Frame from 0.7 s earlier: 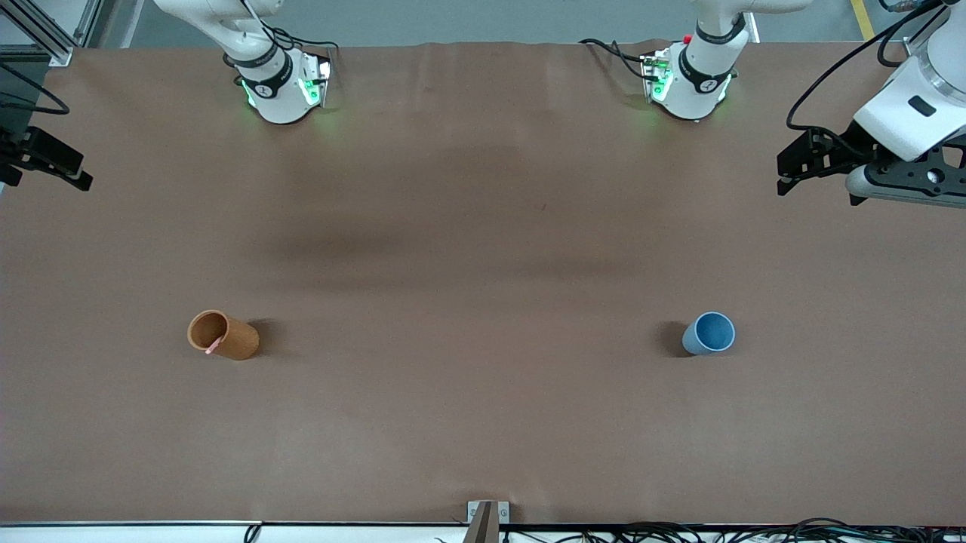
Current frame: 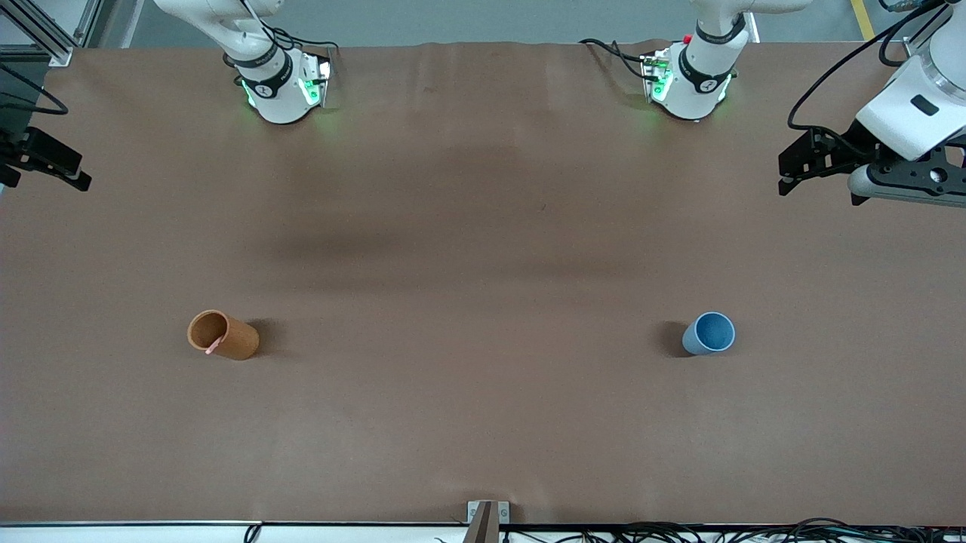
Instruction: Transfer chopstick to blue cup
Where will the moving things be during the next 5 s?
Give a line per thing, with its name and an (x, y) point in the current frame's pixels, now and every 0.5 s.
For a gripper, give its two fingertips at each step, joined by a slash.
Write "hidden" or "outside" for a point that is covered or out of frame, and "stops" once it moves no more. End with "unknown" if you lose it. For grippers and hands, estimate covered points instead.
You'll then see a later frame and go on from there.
pink chopstick: (216, 344) hidden hidden hidden hidden hidden hidden (201, 338) (195, 326) (245, 314) (364, 306)
blue cup: (708, 333) (708, 333) (708, 333) (708, 333) (708, 333) (706, 337) (654, 327) (562, 306) (522, 297) stops
robot's left gripper: (783, 191)/(849, 199) (773, 246)/(833, 252) (737, 317)/(787, 321) (709, 334)/(753, 337) (707, 341)/(738, 343) (721, 344)/(723, 344) (677, 331)/(680, 331) (563, 298)/(565, 297) (534, 296)/(536, 295) (530, 297)/(532, 297) (528, 303)/(543, 298)
robot's right gripper: (21, 182)/(87, 186) (76, 273)/(135, 275) (157, 338)/(210, 324) (179, 376)/(218, 341) (204, 362)/(220, 345) (207, 358)/(218, 345) (203, 354)/(207, 350) (187, 359)/(191, 355) (148, 333)/(153, 329) (194, 318)/(199, 315) (330, 309)/(335, 307)

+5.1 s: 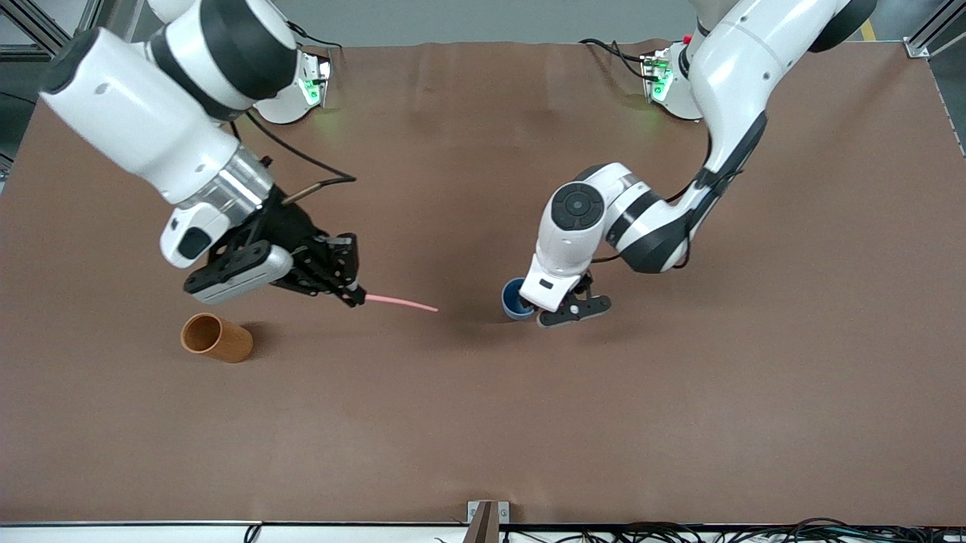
pink chopstick: (398, 302) (452, 290) (492, 281) (496, 278) (509, 289) (505, 296) stops
robot's left gripper: (533, 307)/(557, 301) (622, 300)/(673, 296) (723, 264)/(783, 273) (765, 188)/(834, 197) (771, 190)/(838, 198) (771, 194)/(838, 202) (771, 195)/(838, 203) (772, 195)/(838, 203) stops
robot's right gripper: (355, 303)/(360, 301) (425, 283)/(430, 281) (473, 273)/(478, 271) (489, 274)/(495, 272) (501, 285)/(507, 282) (478, 299)/(514, 284) (319, 298)/(378, 289) (129, 235)/(189, 246) (56, 194)/(118, 206) (27, 187)/(91, 197) (29, 189)/(94, 196)

